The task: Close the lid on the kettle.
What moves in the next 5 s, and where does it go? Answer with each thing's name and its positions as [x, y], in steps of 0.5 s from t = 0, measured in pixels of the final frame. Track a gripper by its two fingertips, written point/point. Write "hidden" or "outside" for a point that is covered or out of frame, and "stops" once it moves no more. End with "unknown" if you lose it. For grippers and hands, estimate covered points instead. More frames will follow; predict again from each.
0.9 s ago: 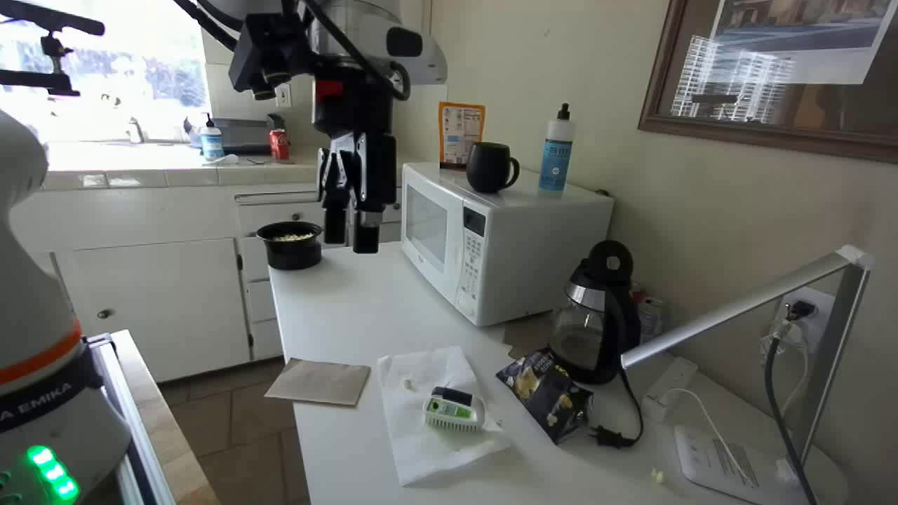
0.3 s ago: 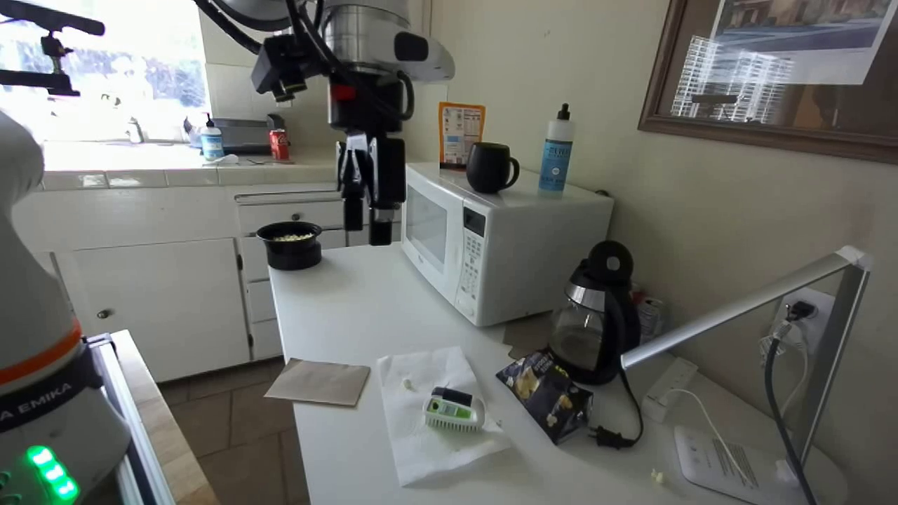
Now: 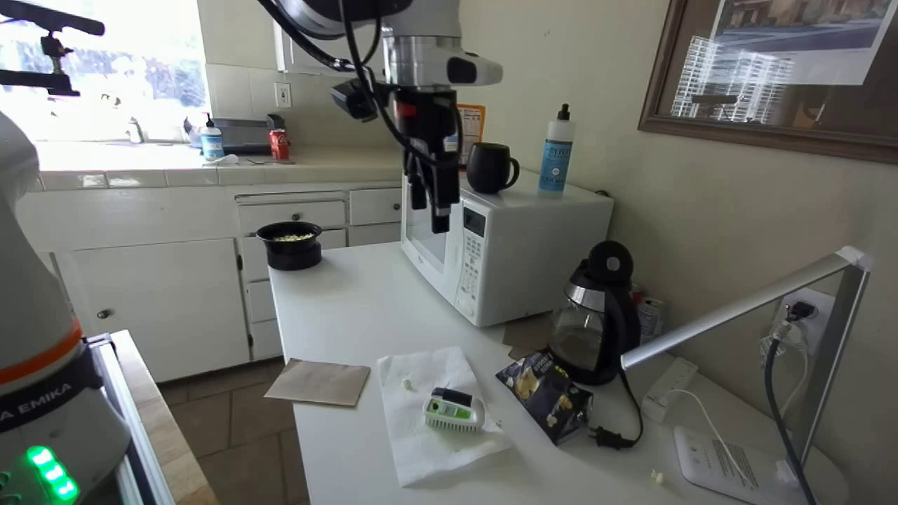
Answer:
gripper: [441, 231]/[420, 211] [546, 236]/[531, 214] [610, 233]/[607, 227] [619, 241]/[619, 240] [618, 243]/[618, 243] [607, 242]/[607, 242] [602, 250]/[601, 250] [592, 257]/[592, 257] [592, 264]/[592, 264] [593, 256]/[592, 256] [561, 262]/[560, 262]

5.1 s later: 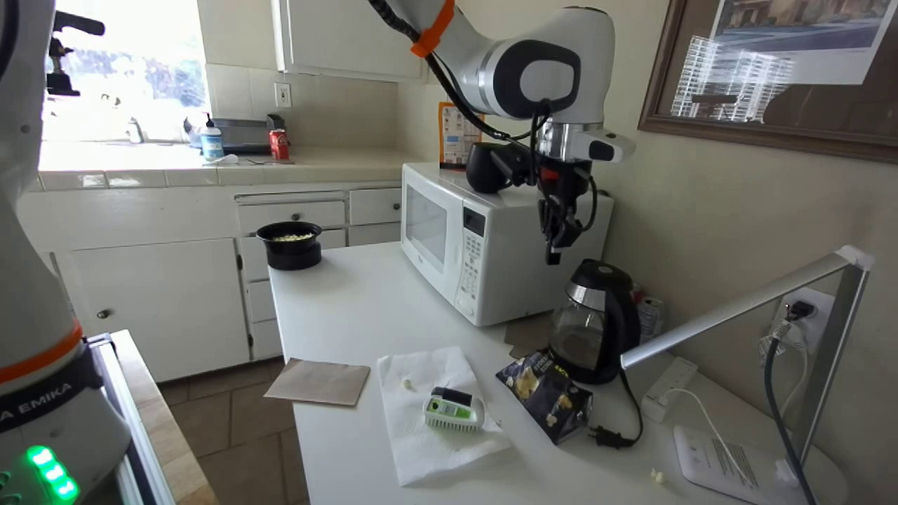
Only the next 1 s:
gripper: [553, 264]/[553, 264] [520, 274]/[508, 267] [510, 246]/[474, 231]

